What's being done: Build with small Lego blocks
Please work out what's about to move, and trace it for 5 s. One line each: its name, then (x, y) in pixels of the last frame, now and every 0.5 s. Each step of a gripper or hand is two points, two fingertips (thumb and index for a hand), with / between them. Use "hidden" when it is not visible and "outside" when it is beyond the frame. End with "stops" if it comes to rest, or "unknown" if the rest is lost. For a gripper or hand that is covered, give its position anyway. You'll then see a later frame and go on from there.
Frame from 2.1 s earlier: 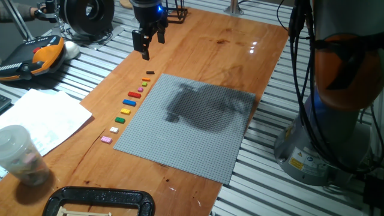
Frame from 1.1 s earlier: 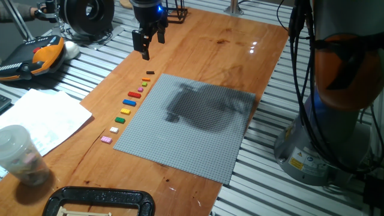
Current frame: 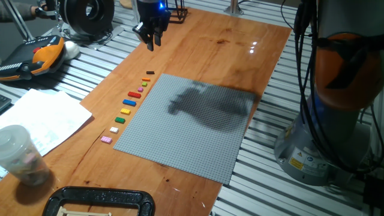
operator's hand: (40, 9)/(45, 7) (40, 7)/(45, 5) (39, 5)/(46, 3) (39, 4)/(46, 2) (37, 3)/(44, 2) (34, 3)/(41, 1) (31, 1)/(38, 0) outside (32, 1)/(38, 0) (35, 2)/(42, 0) (37, 3)/(45, 1)
gripper: (152, 48)/(158, 44) (150, 44)/(156, 40) (145, 37)/(151, 33) (142, 35)/(147, 31) (139, 35)/(145, 30) (139, 32)/(142, 30) (139, 32)/(141, 30) (139, 32)/(141, 31) (138, 39)/(141, 35) (139, 46)/(143, 42) (141, 52)/(145, 47)

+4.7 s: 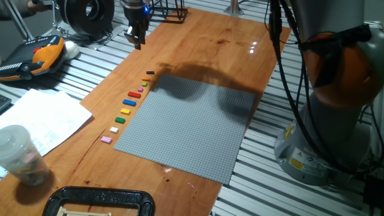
operator's hand: (36, 2)/(43, 1) (38, 3)/(46, 1) (40, 3)/(48, 2) (40, 3)/(48, 1) (39, 3)/(48, 1) (41, 5)/(49, 2) (42, 7)/(50, 4) (43, 9)/(51, 6) (44, 10)/(51, 7) stops
gripper: (139, 48)/(143, 43) (142, 53)/(145, 49) (144, 56)/(148, 51) (146, 55)/(147, 53) (146, 55)/(147, 53) (144, 61)/(147, 56) (145, 64)/(147, 59) (145, 66)/(147, 61) (146, 68)/(148, 64) (146, 72)/(148, 67) (147, 73)/(149, 68)

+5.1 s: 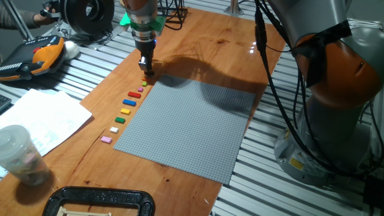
operator's hand: (46, 13)/(53, 10) (46, 13)/(53, 10) (44, 11)/(52, 7) (44, 7)/(51, 4) (44, 6)/(51, 3) (44, 6)/(52, 3) (44, 6)/(52, 3) (43, 5)/(51, 2) (39, 4)/(47, 1) (34, 3)/(41, 1) (30, 3)/(38, 1)

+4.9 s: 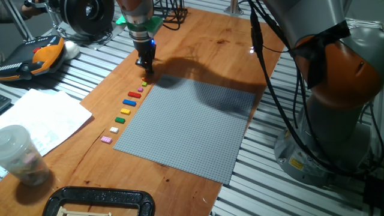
dark brown Lego brick: (149, 72) (153, 72) (159, 73) (163, 73) (164, 74) (165, 75) stops
gripper: (149, 71)/(150, 70) (152, 71)/(153, 69) (159, 72)/(160, 71) (163, 73)/(163, 72) (163, 74)/(164, 73) stops

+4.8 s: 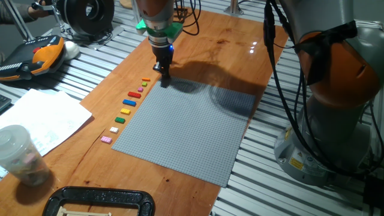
orange Lego brick: (146, 79) (146, 79) (146, 79) (146, 79) (146, 79) (146, 79) (146, 79) (146, 79) (148, 76) (153, 75) (158, 75)
operator's hand: (37, 5)/(44, 2) (33, 5)/(41, 2) (30, 5)/(38, 2) (28, 5)/(36, 2) (27, 5)/(34, 2) (26, 6)/(34, 3) (26, 7)/(34, 4) (26, 6)/(34, 3) (27, 5)/(35, 2) (30, 4)/(37, 1) (32, 4)/(40, 2)
gripper: (165, 77)/(167, 74) (163, 75)/(167, 71) (158, 76)/(162, 72) (151, 78)/(154, 73) (145, 79)/(149, 74) (144, 79)/(147, 74) (144, 80)/(147, 75) (145, 79)/(146, 77) (148, 76)/(148, 74) (153, 74)/(154, 73) (159, 75)/(160, 73)

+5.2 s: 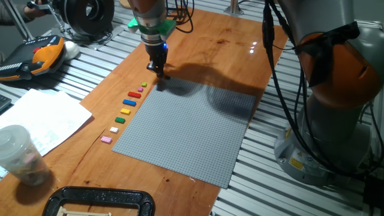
orange Lego brick: (160, 76) (162, 76) (163, 77) (163, 77) (164, 78) (165, 79) stops
gripper: (161, 76)/(161, 74) (162, 76)/(163, 75) (162, 77)/(163, 76) (163, 77)/(163, 76) (165, 77)/(166, 76) (166, 78)/(167, 77) (166, 79)/(167, 78) (165, 79)/(166, 78) (166, 80)/(167, 79) (167, 81)/(168, 79) (165, 80)/(169, 76)

